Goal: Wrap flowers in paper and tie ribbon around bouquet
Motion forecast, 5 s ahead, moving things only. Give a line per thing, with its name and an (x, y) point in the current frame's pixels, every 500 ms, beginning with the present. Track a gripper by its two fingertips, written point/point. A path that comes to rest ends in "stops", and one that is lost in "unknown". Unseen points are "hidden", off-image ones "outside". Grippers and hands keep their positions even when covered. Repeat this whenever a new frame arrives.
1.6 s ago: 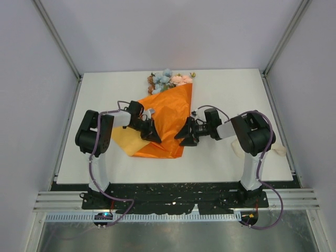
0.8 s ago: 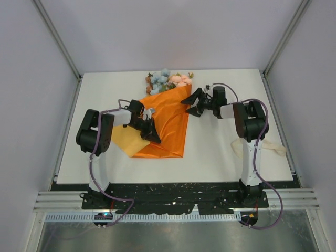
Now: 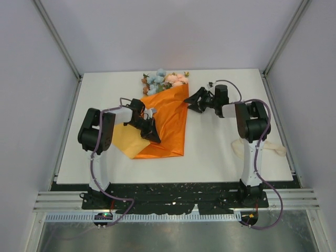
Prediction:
orange wrapping paper: (156, 128) (156, 127) (155, 126) (155, 126) (155, 127) (155, 126) (156, 125) (159, 124) (156, 126) (159, 122) (167, 118)
robot's left gripper: (160, 142)/(160, 142) (160, 142)/(160, 142) (134, 135)/(138, 132) (156, 131)/(158, 128) (156, 133)/(157, 132) (126, 132)/(133, 124) (114, 150)/(121, 137) (126, 132)/(133, 120) (133, 146)/(139, 134) (133, 127)/(135, 125) (159, 115)/(159, 115)
robot's right gripper: (183, 102)/(187, 107) (166, 131)/(167, 131) (166, 138)/(167, 138) (164, 138)/(166, 138) (157, 143)/(159, 143) (157, 147)/(159, 148) stops

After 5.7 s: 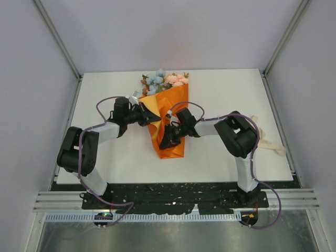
robot's left gripper: (161, 118)/(161, 118) (162, 124)/(162, 124) (162, 125)/(162, 124) (165, 124)/(165, 124) (176, 117)/(176, 117) (178, 124)/(178, 124) (176, 125)/(176, 125) (172, 127)/(180, 126) (176, 126)/(183, 125) (176, 126)/(183, 125) (170, 127)/(178, 125)
robot's right gripper: (160, 148)/(161, 148) (166, 137)/(170, 138) (184, 125)/(190, 128) (182, 126)/(183, 126) (182, 126)/(182, 126) (181, 127)/(181, 127) (178, 130)/(178, 130) (178, 130)/(179, 130) (187, 122)/(195, 127) (183, 115)/(190, 120) (184, 116)/(184, 116)

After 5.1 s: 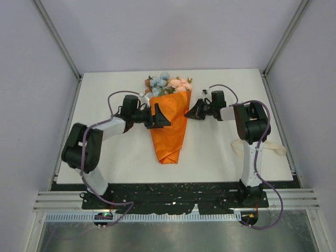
orange wrapping paper: (170, 123) (171, 131) stops
blue and pink flowers: (167, 85) (171, 91) (172, 91) (170, 91) (169, 91) (169, 91) (169, 91) (169, 91) (169, 91) (170, 90) (177, 88)
robot's left gripper: (163, 126)/(170, 123) (150, 133)/(157, 127) (157, 120)/(159, 118) (156, 133)/(158, 130) (163, 124)/(164, 123) (172, 137)/(173, 137) (172, 138)/(173, 138) (167, 141)/(168, 140) (168, 160)/(169, 158) (159, 154)/(161, 152) (151, 124)/(153, 121)
robot's right gripper: (185, 117)/(185, 117) (187, 127)/(187, 127) (187, 124)/(187, 124) (187, 123)/(187, 123) (187, 122)/(187, 123) (187, 118)/(192, 121) (176, 122)/(181, 124) (179, 135)/(182, 138) stops

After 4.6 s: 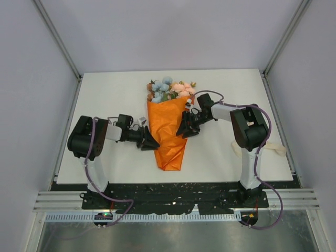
orange wrapping paper: (170, 130) (171, 129) (174, 128) (176, 128) stops
blue and pink flowers: (170, 90) (178, 88) stops
cream ribbon: (256, 142) (256, 142) (256, 142) (256, 142) (255, 141) (255, 140) (251, 136) (242, 140) (234, 147) (232, 148) (232, 148)
robot's left gripper: (157, 148)/(159, 145) (150, 122)/(153, 119) (166, 124)/(168, 123) (180, 140)/(182, 139) (182, 137)/(184, 136) stops
robot's right gripper: (177, 135)/(183, 138) (177, 136)/(183, 138) (179, 136)/(185, 137) (189, 129)/(196, 130) (234, 129)/(245, 126) (242, 135)/(244, 134) (245, 80)/(245, 80) (212, 120)/(212, 120) (196, 130)/(204, 130) (193, 115)/(200, 120) (189, 115)/(191, 118)

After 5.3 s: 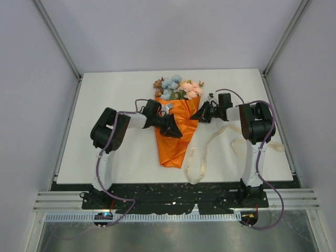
cream ribbon: (232, 148) (232, 148) (230, 148) (229, 148) (225, 150) (219, 154) (208, 157) (205, 158) stops
robot's left gripper: (180, 137)/(182, 135) (192, 140)/(193, 150) (188, 173)/(185, 182) (176, 179)/(176, 179) (148, 182)/(148, 182) (136, 163)/(136, 163) (132, 141)/(132, 142) (157, 120)/(161, 122) (186, 145)/(188, 145) (182, 141)/(184, 140) (184, 135)/(187, 133)
robot's right gripper: (190, 119)/(190, 120) (190, 120)/(190, 120) (190, 119)/(190, 120) (189, 118)/(189, 118) (192, 118)/(192, 118) (194, 116)/(194, 116) (197, 121)/(197, 121) (197, 119)/(197, 119) (194, 115)/(199, 123) (189, 128)/(195, 136) (188, 132)/(189, 132)

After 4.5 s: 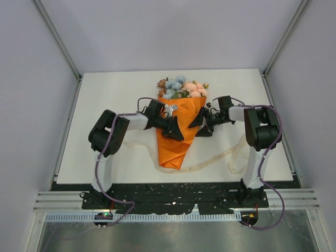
cream ribbon: (205, 159) (205, 159) (205, 159) (205, 159) (204, 157) (202, 152) (195, 141) (191, 142) stops
robot's left gripper: (182, 140)/(184, 139) (183, 135)/(186, 133) (151, 142)/(151, 152) (149, 148)/(147, 157) (153, 151)/(149, 159) (150, 132)/(150, 132) (129, 126)/(129, 126) (116, 130)/(116, 130) (101, 114)/(111, 120) (109, 137)/(116, 145) (114, 142)/(114, 142)
robot's right gripper: (189, 128)/(195, 136) (188, 132)/(189, 132) (188, 128)/(188, 129) (190, 129)/(190, 129) (189, 126)/(189, 127) (191, 128)/(191, 129) (192, 130)/(192, 130) stops

